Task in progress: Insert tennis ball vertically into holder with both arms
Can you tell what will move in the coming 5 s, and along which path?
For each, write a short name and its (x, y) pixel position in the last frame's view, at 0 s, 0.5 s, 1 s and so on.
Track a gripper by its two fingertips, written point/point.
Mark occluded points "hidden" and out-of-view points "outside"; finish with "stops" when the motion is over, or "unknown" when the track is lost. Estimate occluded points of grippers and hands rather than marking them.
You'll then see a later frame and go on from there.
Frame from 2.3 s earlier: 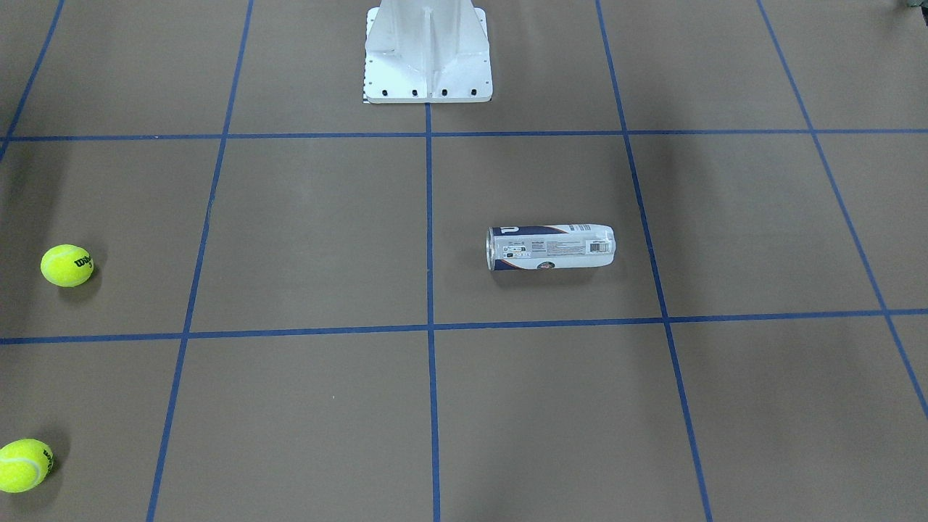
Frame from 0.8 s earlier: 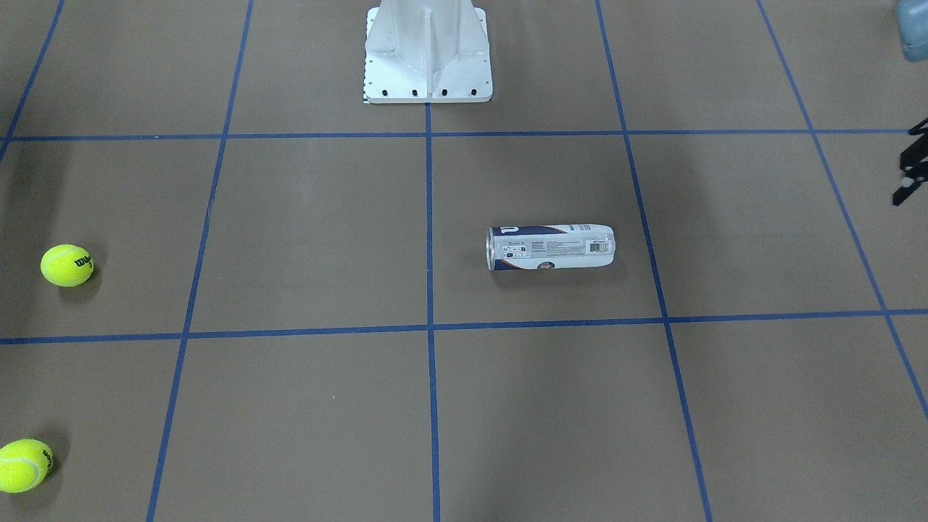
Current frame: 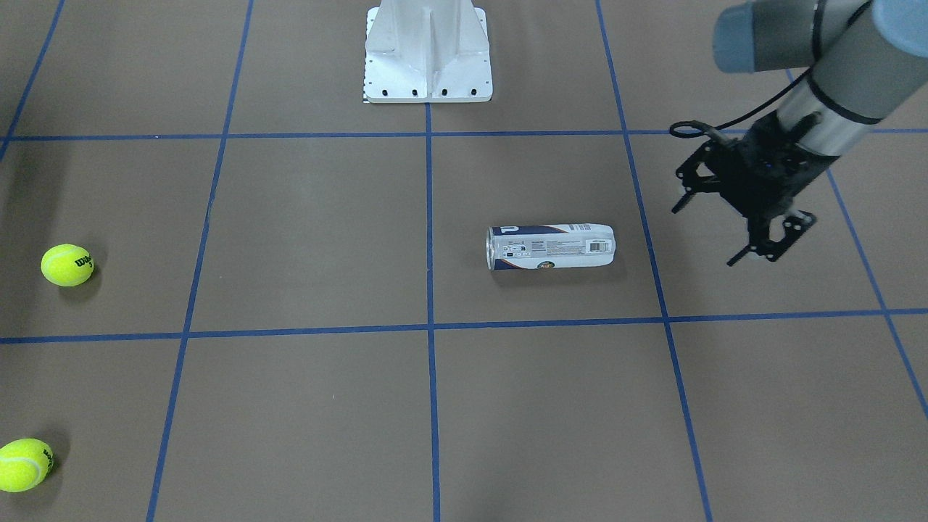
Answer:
white and navy tennis ball can: (551, 246) (551, 246) (551, 246) (551, 246) (551, 246) (551, 246) (551, 246) (551, 246) (550, 246) (543, 246) (511, 236)
robot's left gripper: (633, 252)/(596, 203) (518, 253)/(499, 207) (504, 265)/(492, 222) (498, 262)/(489, 221) (493, 257)/(485, 217) (496, 263)/(488, 224) (496, 271)/(489, 231) (497, 271)/(489, 232) (496, 271)/(489, 236) (490, 268)/(483, 235) (462, 246)/(445, 214)

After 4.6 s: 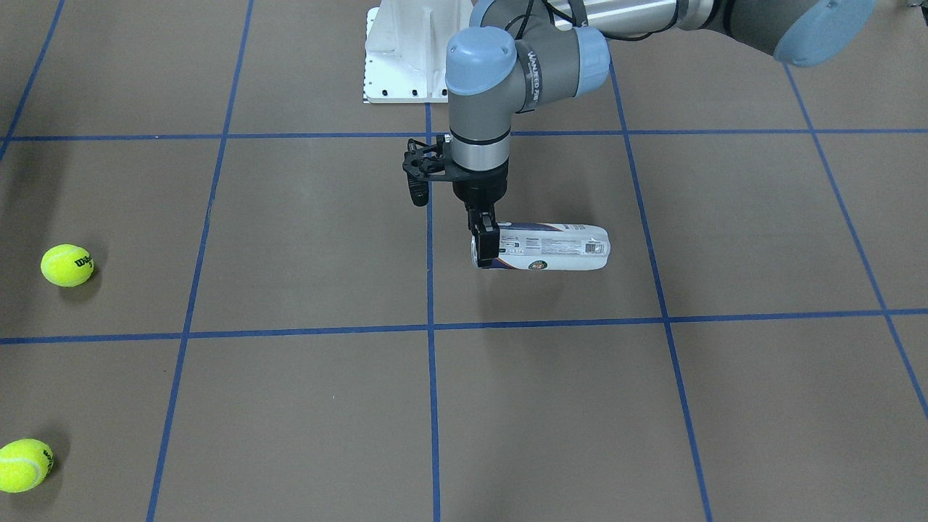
white and navy tennis ball can: (541, 246) (499, 231) (457, 216) (456, 225) (463, 240) (469, 249) stops
robot's left gripper: (485, 263)/(477, 230) (447, 240)/(426, 207) (443, 216)/(407, 178) (495, 215)/(460, 174) (492, 238)/(459, 198) (488, 243)/(456, 204) (488, 243)/(455, 202) (494, 245)/(456, 198) (491, 231)/(452, 182) (542, 223)/(496, 173) (637, 245)/(586, 201)

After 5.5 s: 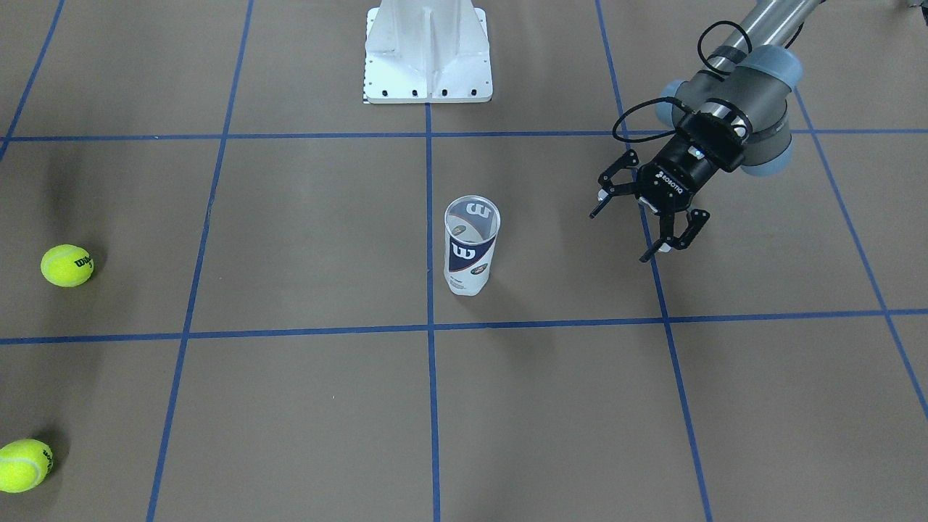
yellow tennis ball: (67, 265) (67, 265) (67, 265) (67, 265) (66, 266) (66, 266) (61, 271) (54, 274) (55, 260) (67, 246) (94, 233)
robot's left gripper: (640, 259)/(593, 218) (638, 265)/(592, 225) (639, 268)/(593, 229) (639, 268)/(593, 229) (638, 268)/(593, 229) (635, 270)/(589, 232) (618, 270)/(576, 234) (563, 252)/(528, 215) (524, 258)/(490, 221) (503, 262)/(467, 225) (496, 265)/(461, 230)
robot's right gripper: outside (47, 237)/outside (78, 253)/(19, 269) (94, 259)/(36, 275) (99, 269)/(54, 282) (93, 273)/(57, 284) (76, 282)/(39, 295) (65, 287)/(26, 302) (68, 273)/(28, 290) (87, 252)/(47, 267) (107, 244)/(67, 258)

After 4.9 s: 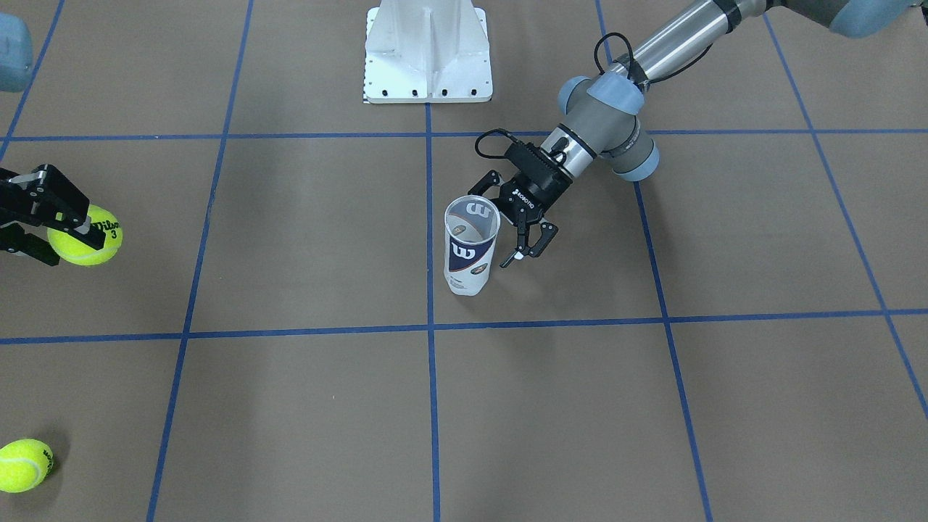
yellow tennis ball: (86, 235) (135, 222) (185, 210) (235, 197) (310, 194) (385, 190) (444, 190) (455, 203) (458, 226) (455, 256) (454, 273)
robot's left gripper: (500, 265)/(464, 229) (485, 276)/(448, 242) (484, 280)/(447, 246) (475, 282)/(440, 249) (471, 282)/(439, 252) (468, 281)/(437, 251) stops
robot's right gripper: (103, 245)/(63, 259) (123, 236)/(83, 250) (165, 225)/(126, 240) (254, 207)/(215, 221) (350, 181)/(310, 194) (433, 184)/(392, 195) (470, 202)/(429, 211) (482, 216)/(442, 224) (483, 216)/(442, 224) (489, 206)/(423, 220) (407, 247)/(340, 261)

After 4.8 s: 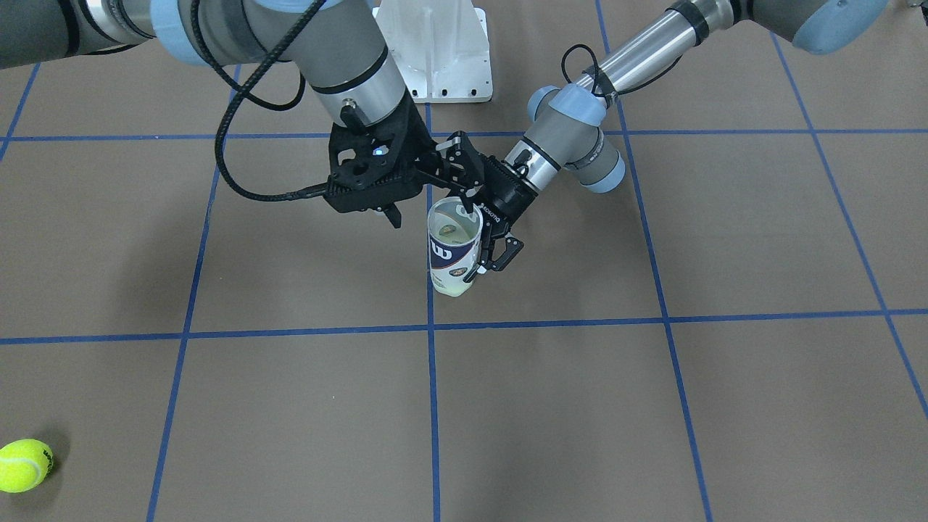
yellow tennis ball: (23, 465) (23, 465) (23, 465) (23, 465) (23, 465) (23, 465) (24, 464) (25, 463) (29, 470) (35, 478) (216, 386)
robot's right gripper: (469, 213)/(403, 227) (290, 303)/(216, 321) (150, 375)/(66, 400) (65, 433)/outside (45, 468)/outside (61, 466)/outside (67, 459)/outside (63, 459)/outside (45, 476)/outside (80, 476)/(20, 493) (279, 388)/(226, 394)

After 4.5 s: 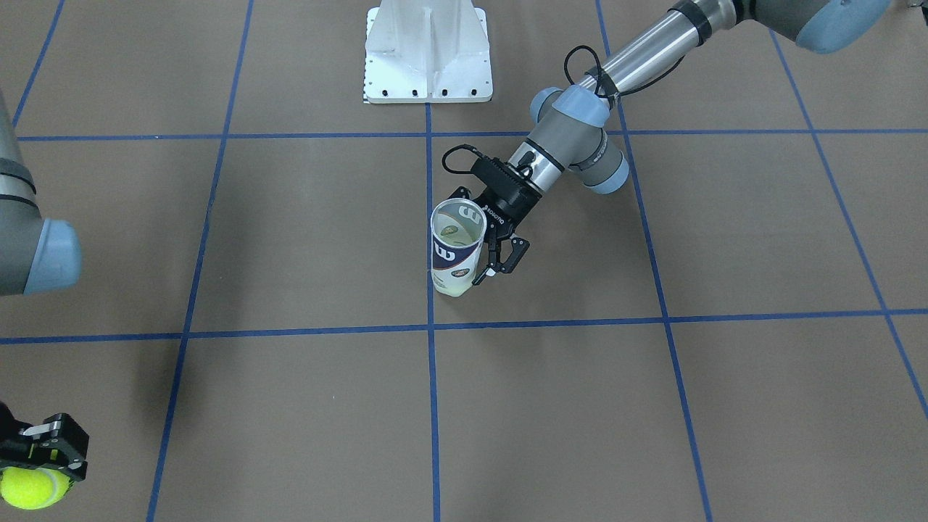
yellow tennis ball: (35, 479) (218, 385) (401, 291) (444, 251) (453, 225) (455, 211) (454, 207) (456, 221) (458, 242) (459, 248) (461, 249)
robot's right gripper: (82, 475)/(21, 492) (282, 387)/(229, 392) (455, 290)/(400, 293) (480, 269)/(425, 272) (483, 230)/(432, 231) (481, 217)/(434, 218) (481, 212)/(435, 214) (478, 207)/(422, 210) (479, 197)/(415, 201) (474, 192)/(409, 197) (472, 193)/(406, 198)

